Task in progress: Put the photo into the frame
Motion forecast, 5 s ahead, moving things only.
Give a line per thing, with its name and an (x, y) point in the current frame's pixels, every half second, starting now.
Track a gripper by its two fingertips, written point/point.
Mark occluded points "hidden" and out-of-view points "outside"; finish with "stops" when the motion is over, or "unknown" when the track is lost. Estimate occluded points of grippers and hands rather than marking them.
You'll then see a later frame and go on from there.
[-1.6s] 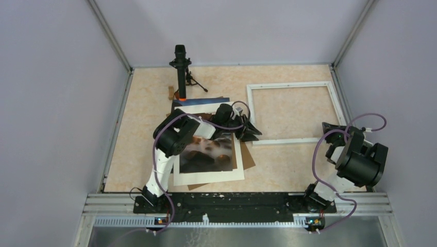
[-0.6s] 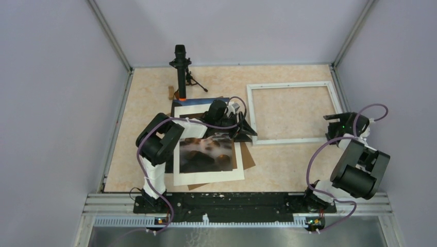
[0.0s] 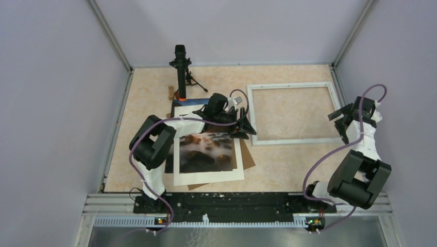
cream mat board: (207, 142) (207, 142) (207, 142) (207, 142) (207, 142) (206, 142) (202, 142) stops
robot's left gripper: (249, 137)/(256, 133) (240, 128)/(252, 127) (200, 147)/(216, 144) (198, 158)/(213, 152) (213, 169)/(226, 166) (212, 176)/(225, 173) (212, 176)/(225, 172) (212, 176)/(224, 172) (212, 176)/(224, 172) (211, 176)/(224, 172) (214, 154)/(225, 157)
robot's right gripper: (331, 121)/(343, 139) (274, 107)/(290, 114) (224, 138)/(233, 141) (231, 155)/(241, 160) (240, 168)/(250, 172) (236, 169)/(244, 173) (236, 164)/(242, 169) (234, 156)/(237, 162) (232, 156)/(235, 163) (229, 156)/(231, 157) (234, 154)/(235, 154)

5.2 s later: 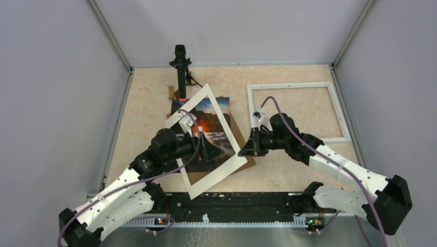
cream mat board: (203, 139) (235, 113) (273, 86) (274, 109) (261, 122) (259, 123) (261, 134) (261, 134) (261, 134) (261, 135) (266, 134)
robot's left gripper: (213, 146)/(224, 150) (208, 136)/(220, 141) (209, 136)/(222, 143) (209, 136)/(221, 143) (209, 135)/(221, 141) (210, 136)/(223, 142) (213, 136)/(226, 141) stops
robot's right gripper: (239, 154)/(239, 154) (264, 118)/(264, 118) (284, 89)/(284, 89) (275, 118)/(275, 118) (271, 135)/(271, 135) (267, 132)/(281, 114) (257, 157)/(269, 144) (279, 136)/(296, 148) (288, 147)/(301, 162) (290, 153)/(302, 165) (299, 150)/(306, 157)

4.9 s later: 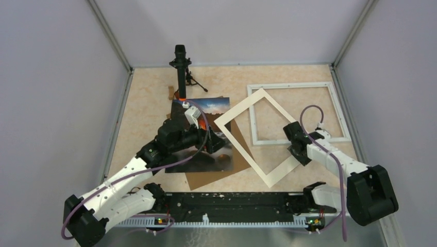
cream mat board: (265, 136) (275, 124) (282, 114) (281, 114) (280, 113) (280, 113) (280, 110) stops
robot's left gripper: (215, 136)/(227, 141) (215, 134)/(226, 141) (218, 137)/(229, 145) (220, 125)/(234, 134) (232, 129)/(245, 135) (239, 130)/(251, 139) (239, 131)/(251, 141) (238, 131)/(251, 141) (229, 125)/(243, 128) (234, 130)/(241, 126) (241, 123)/(242, 123)
robot's right gripper: (297, 152)/(304, 160) (310, 126)/(319, 131) (317, 100)/(334, 98) (297, 112)/(317, 117) (313, 132)/(322, 148) (312, 130)/(320, 145) (318, 119)/(324, 133) (317, 113)/(321, 127) (292, 113)/(305, 123) (290, 112)/(304, 119) (289, 114)/(302, 121)

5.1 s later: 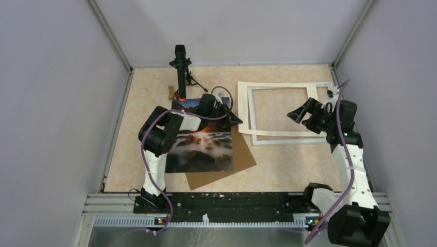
cream mat board: (280, 109) (286, 110) (292, 111) (294, 112) stops
robot's left gripper: (242, 121)/(242, 121) (252, 121)/(252, 121) (261, 121)/(261, 121) (264, 123)/(264, 123) (257, 127)/(265, 122) (230, 118)/(245, 116) (199, 158)/(214, 154) (201, 157)/(215, 153) (201, 157)/(215, 153) (199, 159)/(214, 156) (199, 159)/(213, 156)
robot's right gripper: (289, 114)/(302, 121) (289, 114)/(302, 121) (289, 114)/(302, 121) (288, 115)/(301, 122) (288, 116)/(300, 123) (276, 119)/(289, 125) (228, 145)/(238, 149) (226, 155)/(233, 160) (221, 154)/(227, 159) (216, 142)/(222, 145) (214, 127)/(217, 128)

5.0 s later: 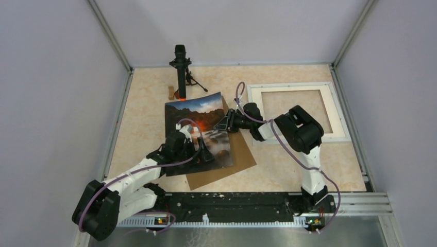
sunset landscape photo: (197, 134) (210, 123) (257, 81) (283, 103) (282, 107) (280, 109) (279, 111) (279, 112) (280, 112) (285, 114) (291, 113)
robot's left gripper: (199, 159)/(213, 156) (201, 149)/(215, 149) (204, 138)/(218, 142) (210, 144)/(223, 150) (209, 144)/(223, 151) (210, 142)/(225, 149) (222, 139)/(234, 134) (234, 132)/(239, 127) (240, 127)/(240, 127) (250, 133)/(250, 133) (261, 128)/(261, 128)
robot's right gripper: (214, 127)/(216, 128) (225, 120)/(225, 120) (270, 69)/(270, 69) (283, 109)/(283, 109) (289, 130)/(281, 113) (256, 123)/(272, 110) (271, 108)/(287, 116) (274, 111)/(292, 114) (273, 112)/(292, 115) stops

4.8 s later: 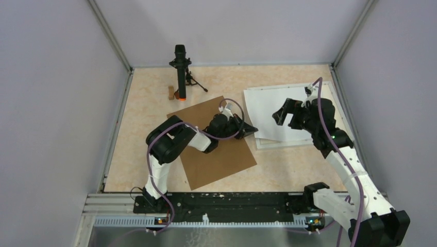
robot's left gripper: (258, 129)/(258, 129) (263, 127)/(263, 127) (252, 126)/(252, 126) (254, 125)/(254, 125) (255, 126)/(255, 126) (254, 127)/(254, 127) (253, 131)/(253, 131) (255, 131)/(255, 131) (262, 126)/(262, 126) (262, 128)/(262, 128) (239, 137)/(250, 132)
robot's right gripper: (274, 114)/(293, 117) (275, 115)/(293, 118) (284, 116)/(302, 124) (282, 135)/(288, 150) (286, 127)/(287, 140) (296, 123)/(296, 134) (313, 126)/(313, 128) (319, 116)/(319, 116) (326, 121)/(326, 121) (325, 122)/(326, 122) (325, 116)/(336, 133)

